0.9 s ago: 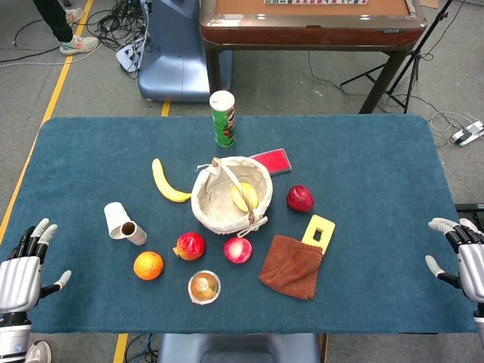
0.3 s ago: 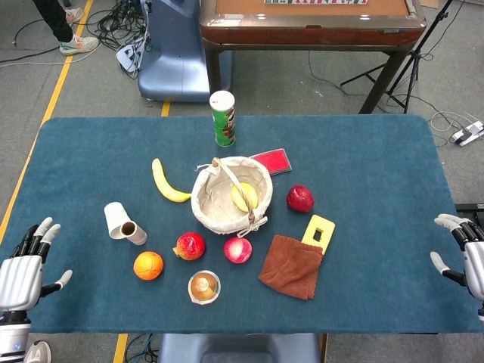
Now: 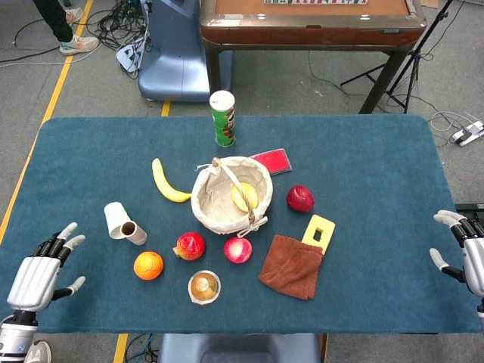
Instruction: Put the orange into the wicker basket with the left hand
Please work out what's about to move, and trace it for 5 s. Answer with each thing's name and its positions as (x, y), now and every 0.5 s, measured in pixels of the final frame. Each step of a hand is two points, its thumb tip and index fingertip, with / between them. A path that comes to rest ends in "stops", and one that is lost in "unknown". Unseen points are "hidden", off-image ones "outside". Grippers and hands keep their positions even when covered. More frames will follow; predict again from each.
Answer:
orange: (148, 265) (148, 265) (148, 265) (148, 265) (149, 265) (151, 258) (167, 235) (195, 217) (211, 213) (221, 212) (223, 213)
left hand: (83, 278)/(84, 237) (109, 290)/(122, 253) (138, 289)/(158, 256) (141, 284)/(161, 254) (145, 279)/(161, 253) (149, 273)/(162, 245) (166, 252)/(177, 221) (192, 234)/(204, 200) (203, 226)/(216, 184) (190, 222)/(201, 176) (161, 225)/(169, 178)
right hand: (432, 250)/(435, 216) (433, 251)/(436, 218) (436, 253)/(439, 219) (437, 253)/(441, 220) (436, 253)/(439, 219) (434, 252)/(438, 219) (433, 254)/(437, 221) (435, 256)/(438, 223) (438, 257)/(441, 224) stops

